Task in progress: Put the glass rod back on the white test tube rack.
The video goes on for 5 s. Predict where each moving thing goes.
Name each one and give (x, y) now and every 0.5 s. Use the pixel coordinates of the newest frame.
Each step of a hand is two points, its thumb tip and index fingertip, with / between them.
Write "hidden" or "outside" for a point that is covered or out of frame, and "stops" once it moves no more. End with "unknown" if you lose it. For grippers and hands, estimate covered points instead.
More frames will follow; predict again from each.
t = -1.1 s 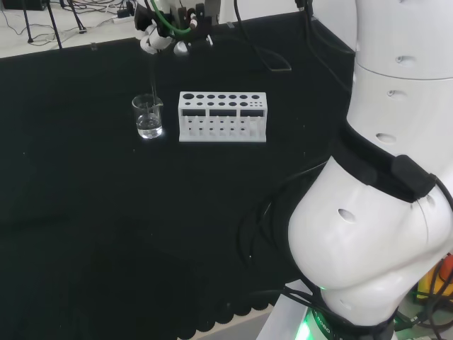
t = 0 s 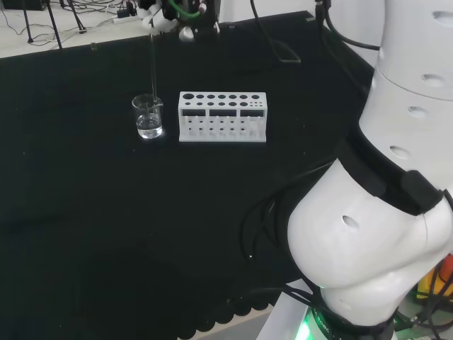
glass rod: (154, 67) (171, 48) (206, 42) (236, 48) (236, 54) (235, 59) (234, 63) (233, 65) (234, 70) (235, 77) (235, 84)
five-fingered robot hand: (157, 25)/(148, 26) (174, 6)/(166, 7) (210, 2)/(203, 3) (242, 7)/(234, 8) (244, 14)/(235, 15) (243, 19)/(235, 21) (242, 23)/(233, 25) (240, 26)/(232, 27) (240, 32)/(233, 33) (241, 40)/(233, 41) (242, 48)/(234, 50)

